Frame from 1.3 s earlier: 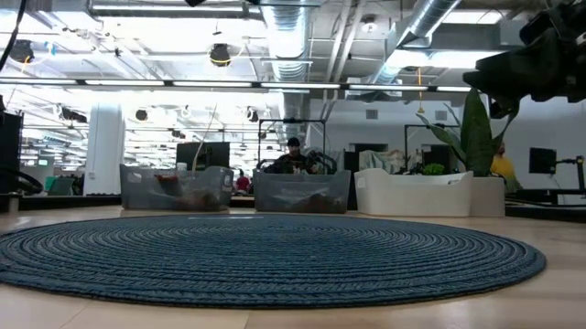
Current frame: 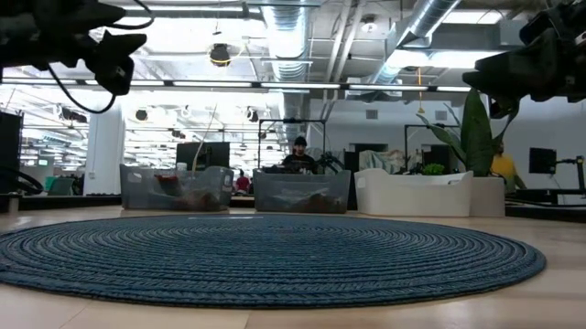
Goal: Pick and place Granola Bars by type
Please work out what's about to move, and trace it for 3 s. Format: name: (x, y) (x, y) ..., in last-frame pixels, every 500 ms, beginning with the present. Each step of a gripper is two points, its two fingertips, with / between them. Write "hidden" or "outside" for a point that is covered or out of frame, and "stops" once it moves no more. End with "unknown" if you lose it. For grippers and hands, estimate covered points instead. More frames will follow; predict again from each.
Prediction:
robot's left gripper: (146, 36)/(127, 14) (130, 37)/(106, 16) (120, 54)/(93, 31) (130, 67)/(108, 44) stops

